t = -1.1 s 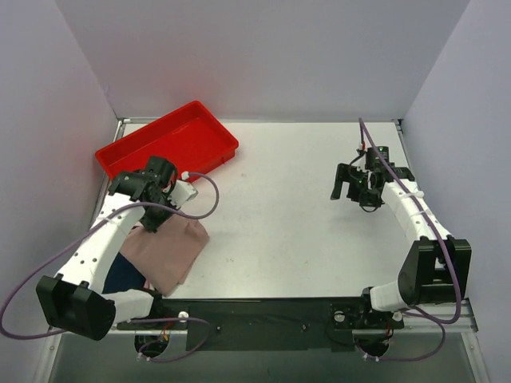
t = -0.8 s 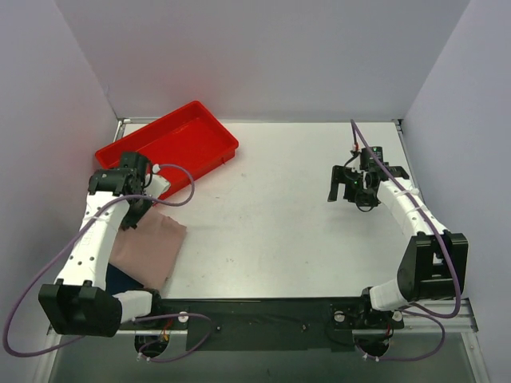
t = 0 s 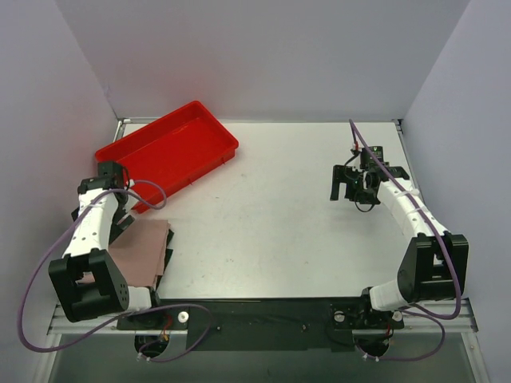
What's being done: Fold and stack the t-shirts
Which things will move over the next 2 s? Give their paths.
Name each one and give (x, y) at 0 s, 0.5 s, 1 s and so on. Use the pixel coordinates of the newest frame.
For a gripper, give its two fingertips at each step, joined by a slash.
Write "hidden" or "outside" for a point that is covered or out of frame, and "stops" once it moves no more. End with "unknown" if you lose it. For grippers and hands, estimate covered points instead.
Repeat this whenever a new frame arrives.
robot's left gripper: (79, 227)/(99, 244) (84, 187)/(107, 206) (150, 186)/(174, 199) (169, 195)/(192, 203) (174, 200)/(196, 209)
robot's right gripper: (331, 199)/(360, 202) (332, 200)/(361, 203) (341, 207)/(372, 207) (350, 219)/(381, 223) (353, 216)/(384, 222)

